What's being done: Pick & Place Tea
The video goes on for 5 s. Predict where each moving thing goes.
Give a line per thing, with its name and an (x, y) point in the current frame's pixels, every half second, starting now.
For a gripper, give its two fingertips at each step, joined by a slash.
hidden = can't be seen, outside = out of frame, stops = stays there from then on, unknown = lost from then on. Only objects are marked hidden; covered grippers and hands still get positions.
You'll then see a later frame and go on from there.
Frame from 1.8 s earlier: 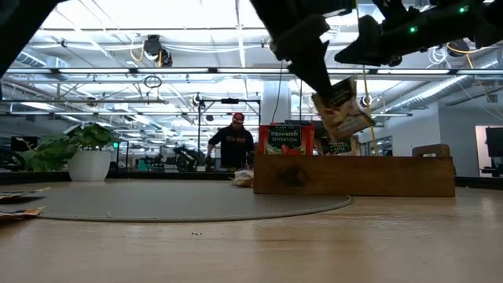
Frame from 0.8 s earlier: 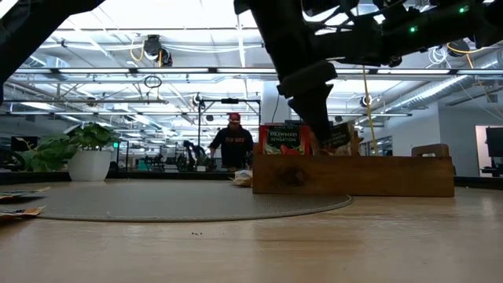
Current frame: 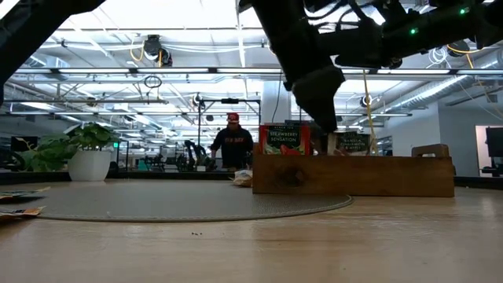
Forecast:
beige vanilla cinnamon tea packet: (247, 177) (247, 177) (247, 177) (247, 177) (247, 177) (247, 177) (247, 176) (240, 130) (251, 36) (236, 7) (220, 1)
robot's left gripper: (330, 120)/(335, 128) (301, 87)/(304, 94) (243, 121)/(246, 118) (230, 157)/(233, 153) (242, 164)/(243, 163) (251, 182)/(253, 182) (245, 190)/(245, 190) (226, 133)/(226, 133) (259, 59)/(259, 59) outside (232, 12)/(232, 12)
robot's right gripper: (334, 66)/(337, 67) (335, 70)/(337, 71) (332, 71)/(334, 72) (335, 75)/(337, 77) (334, 72)/(337, 74) (335, 72)/(337, 74) (335, 74)/(337, 76) (335, 75)/(337, 77) (308, 76)/(308, 76) (296, 20)/(293, 18) outside

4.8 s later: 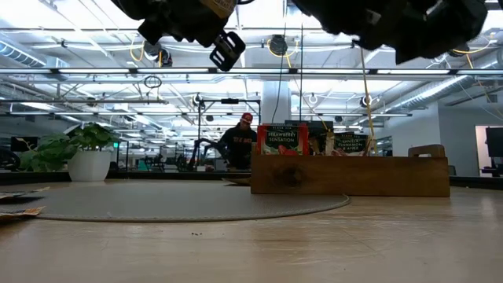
beige vanilla cinnamon tea packet: (222, 1) (217, 2) (218, 8) (234, 34) (251, 61) (272, 85) (309, 103) (340, 125) (343, 153) (347, 154) (348, 155)
wooden tea box: (350, 175) (350, 175) (350, 175) (350, 175) (350, 175) (350, 175) (350, 175) (352, 175) (362, 175) stops
red strawberry tea packet: (282, 154) (282, 154) (282, 154) (282, 154) (282, 154) (282, 154) (282, 154) (284, 154) (293, 154) stops
robot's left gripper: (232, 11)/(232, 11) (227, 11)/(227, 11) (226, 21)/(226, 21) (224, 27)/(224, 27) (238, 42)/(232, 34) (228, 52)/(226, 48) (223, 81)/(224, 82) (224, 82)/(225, 83) stops
robot's right gripper: outside outside outside outside (234, 19)/(234, 19) (282, 80)/(282, 80) (335, 113)/(335, 113) (338, 121)/(338, 121) (339, 153)/(339, 153) (331, 135)/(334, 137) (320, 64)/(321, 68)

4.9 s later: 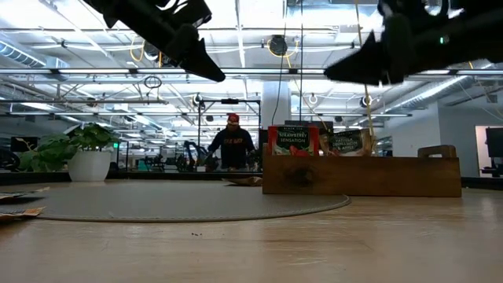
beige vanilla cinnamon tea packet: (244, 182) (244, 182) (244, 182) (241, 182) (241, 182) (241, 182) (246, 181) (259, 181) stops
wooden tea box: (362, 175) (362, 175) (362, 175) (355, 175) (355, 175) (355, 175) (360, 175) (373, 175) stops
round grey placemat: (178, 200) (178, 200) (178, 200) (174, 199) (174, 199) (174, 199) (180, 198) (196, 197) stops
robot's right gripper: (322, 79)/(325, 82) (334, 101)/(334, 101) (339, 149)/(339, 149) (339, 164)/(339, 164) (340, 168)/(340, 168) (353, 187)/(353, 187) (366, 205)/(366, 205) (349, 189)/(349, 189) (345, 177)/(345, 177) (400, 138)/(400, 138) (457, 190)/(457, 190)

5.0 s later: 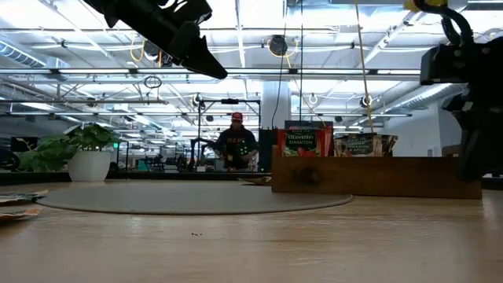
beige vanilla cinnamon tea packet: (259, 181) (259, 181) (259, 181) (259, 181) (259, 181) (259, 181) (259, 181) (260, 181) (259, 178) (257, 171) (273, 115)
red strawberry tea packet: (301, 156) (307, 156) (313, 156) stops
robot's left gripper: (228, 77)/(229, 77) (228, 77)/(229, 77) (228, 77)/(229, 77) (240, 47)/(245, 42) (223, 130)/(223, 135) (244, 168)/(240, 178) (246, 173)/(242, 184) (247, 173)/(243, 184) (249, 178)/(248, 181) (242, 169)/(242, 169) (258, 101)/(258, 101)
robot's right gripper: (457, 190)/(457, 190) (447, 182)/(447, 182) (408, 146)/(408, 146) (372, 93)/(372, 93) (366, 108)/(366, 108) (368, 117)/(368, 117) (368, 118)/(368, 118) (366, 116)/(366, 116) (366, 116)/(366, 116) (366, 116)/(366, 116) (329, 95)/(329, 95)

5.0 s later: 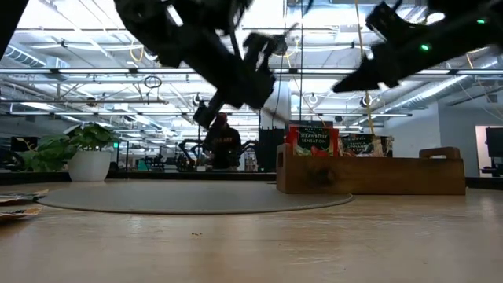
beige vanilla cinnamon tea packet: (273, 115) (293, 91) (296, 91) (297, 82) (305, 76) (361, 100) (366, 127) (363, 138) (363, 150) (363, 153) (363, 155)
robot's left gripper: (258, 101)/(258, 101) (271, 80)/(271, 80) (271, 80)/(271, 80) (271, 81)/(271, 81) (254, 53)/(256, 61) (259, 68)/(263, 66) (261, 65)/(265, 63) (259, 67)/(264, 65) (258, 70)/(262, 68) (257, 71)/(261, 70) (254, 77)/(257, 76)
robot's right gripper: (329, 95)/(329, 95) (311, 74)/(310, 81) (292, 76)/(287, 95) (286, 86)/(286, 87) (291, 64)/(291, 64) (352, 92)/(352, 92) (351, 129)/(351, 129) (340, 134)/(341, 134) (339, 115)/(343, 112) (346, 126)/(346, 126) (357, 161)/(357, 161)

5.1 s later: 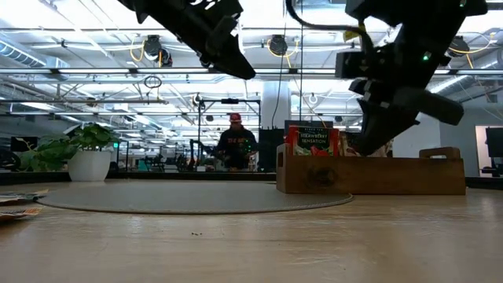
red strawberry tea packet: (313, 156) (313, 156) (310, 156) (303, 156) (300, 156) (300, 156) (312, 156) stops
robot's left gripper: (253, 78)/(257, 76) (254, 77)/(257, 76) (254, 78)/(257, 76) (251, 82)/(254, 81) (247, 87)/(250, 87) (247, 86)/(251, 86) (248, 85)/(251, 85) (254, 157)/(259, 161) (277, 160)/(277, 165) (294, 149)/(301, 148) (265, 41)/(265, 32)
robot's right gripper: (360, 163)/(360, 163) (369, 184)/(369, 184) (359, 173)/(359, 173) (343, 154)/(343, 154) (401, 128)/(400, 129) (468, 195)/(468, 195) (435, 178)/(435, 178) (376, 64)/(376, 64) (369, 69)/(369, 69) (372, 77)/(372, 77) (335, 86)/(335, 86)

